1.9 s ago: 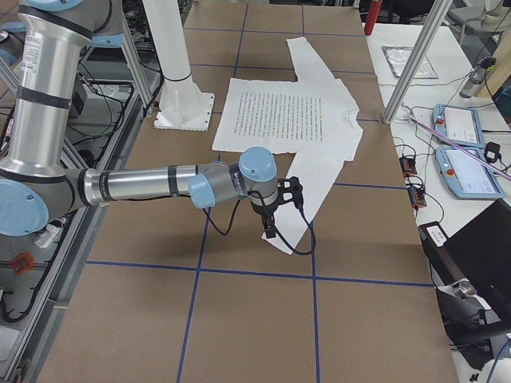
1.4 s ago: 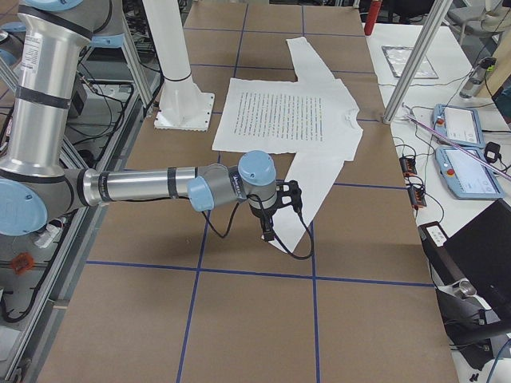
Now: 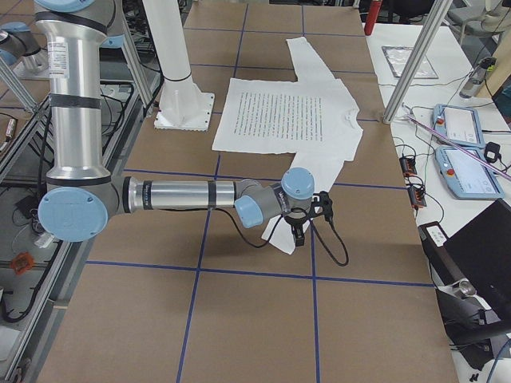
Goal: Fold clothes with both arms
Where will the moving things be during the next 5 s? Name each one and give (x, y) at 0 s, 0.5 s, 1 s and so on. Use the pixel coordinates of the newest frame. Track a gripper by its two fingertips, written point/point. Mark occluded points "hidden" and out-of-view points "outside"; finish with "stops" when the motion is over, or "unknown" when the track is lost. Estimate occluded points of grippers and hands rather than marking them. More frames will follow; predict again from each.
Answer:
white long-sleeved printed shirt: (295, 132) (295, 132) (295, 132) (295, 132) (295, 132) (295, 132) (295, 131) (295, 129) (294, 124) (292, 117) (291, 114)
robot's right gripper: (292, 217)/(296, 241) (296, 222)/(299, 245) (292, 227)/(293, 248) (288, 232)/(288, 253) (285, 237)/(284, 257) (284, 241)/(284, 256) (286, 246)/(286, 246) (294, 216)/(294, 216) (304, 148)/(304, 148) (317, 93)/(317, 93) (316, 69)/(316, 69)

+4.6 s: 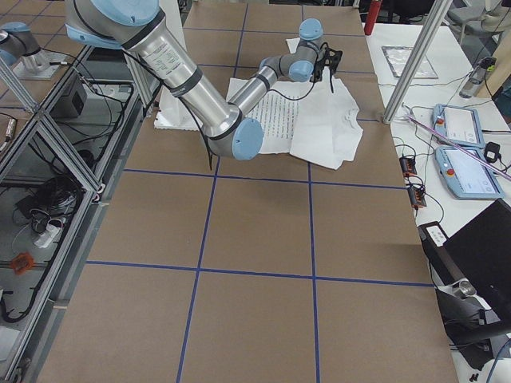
robot's left gripper: outside outside outside/(294, 0) (300, 2)/(297, 7) (302, 19)/(299, 24) (301, 32)/(300, 37) (300, 35)/(299, 40) (298, 38)/(297, 42) (297, 41)/(296, 44) (297, 43)/(297, 43) (301, 42)/(301, 42)
robot's right gripper: (320, 81)/(320, 81) (314, 67)/(314, 67) (310, 67)/(310, 67) (307, 64)/(305, 69) (311, 51)/(305, 67) (317, 68)/(309, 84) (316, 75)/(309, 92) (316, 75)/(309, 93) (316, 77)/(309, 95) (316, 78)/(308, 95) (316, 89)/(310, 107)

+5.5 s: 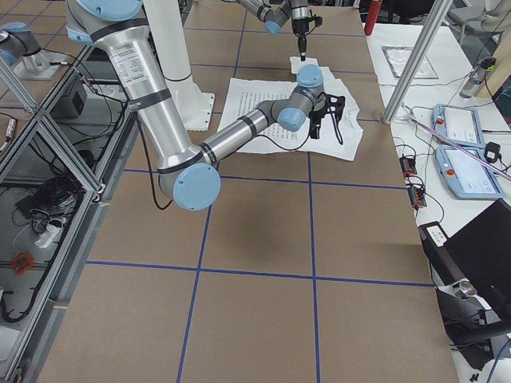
robot's left gripper: (303, 62)/(303, 62) (305, 86)/(305, 86) (300, 112)/(300, 112) (296, 120)/(296, 120) (296, 117)/(299, 118) (290, 97)/(291, 98) (292, 78)/(291, 80) (289, 66)/(287, 69) stops
robot's right gripper: (322, 118)/(317, 137) (323, 135)/(320, 154) (325, 138)/(321, 157) (325, 140)/(321, 159) (324, 140)/(320, 159) (297, 127)/(290, 145) (255, 118)/(244, 133) (229, 130)/(217, 143) (223, 137)/(211, 149) (220, 142)/(212, 150) (219, 143)/(211, 151)

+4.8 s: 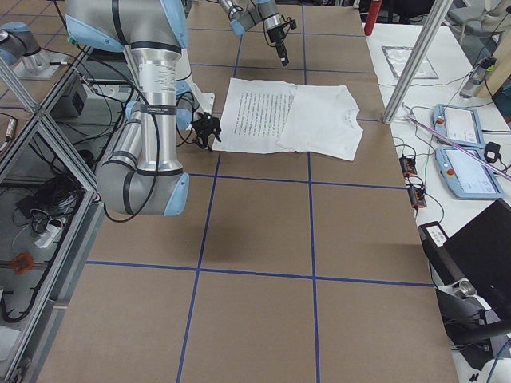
robot's left gripper: (287, 65)/(285, 67) (287, 65)/(285, 67) (287, 65)/(285, 66) (281, 61)/(281, 63) (261, 67)/(263, 69) (241, 75)/(245, 80) (235, 77)/(238, 82) (233, 78)/(235, 83) (232, 80)/(233, 83) (232, 81)/(232, 81) (224, 79)/(224, 79)
robot's right gripper: (220, 142)/(211, 151) (218, 144)/(211, 151) (214, 146)/(214, 146) (217, 139)/(217, 139) (218, 139)/(218, 140) (218, 140)/(218, 140) (218, 140)/(218, 140) (218, 140)/(217, 140) (217, 140)/(217, 140) (217, 140)/(217, 140) (212, 140)/(212, 140)

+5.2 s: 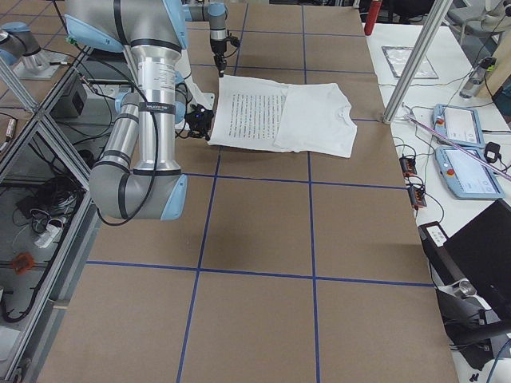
white long-sleeved printed shirt: (283, 117) (290, 117) (297, 117) (305, 118) (311, 118) stops
robot's left gripper: (221, 78)/(222, 78) (225, 72)/(225, 72) (250, 61)/(250, 62) (284, 65)/(284, 65) (311, 64)/(311, 64) (321, 70)/(322, 70) (325, 75)/(325, 75) (327, 77)/(327, 77) (330, 73)/(331, 75) (337, 64)/(339, 66) (340, 60)/(342, 63)
robot's right gripper: (209, 140)/(209, 140) (213, 135)/(213, 135) (237, 125)/(237, 125) (275, 124)/(275, 124) (310, 128)/(310, 128) (333, 133)/(333, 133) (340, 141)/(340, 141) (339, 143)/(339, 143) (342, 138)/(340, 140) (340, 128)/(336, 133) (307, 133)/(299, 141)

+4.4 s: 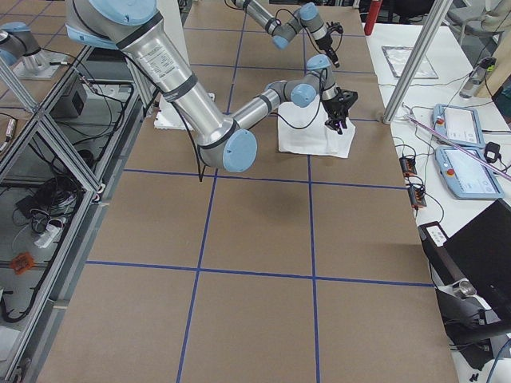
white long-sleeved printed shirt: (315, 119) (315, 119) (315, 119) (315, 119) (311, 120) (291, 125) (271, 130) (261, 132) (255, 133) (248, 134) (248, 134)
robot's left gripper: (336, 66)/(338, 68) (339, 61)/(341, 63) (340, 59)/(342, 62) (340, 59)/(342, 61) (340, 58)/(342, 60) (340, 57)/(342, 59) (331, 55)/(333, 56) (320, 55)/(322, 56) (292, 63)/(296, 63) (261, 83)/(266, 86) (253, 91)/(258, 94)
robot's right gripper: (344, 129)/(340, 134) (314, 131)/(308, 139) (293, 139)/(284, 147) (285, 144)/(277, 152) (285, 145)/(283, 147) (271, 140)/(271, 140) (220, 133)/(220, 133) (190, 137)/(189, 137) (206, 123)/(196, 133) (256, 112)/(243, 127) (275, 118)/(263, 134)

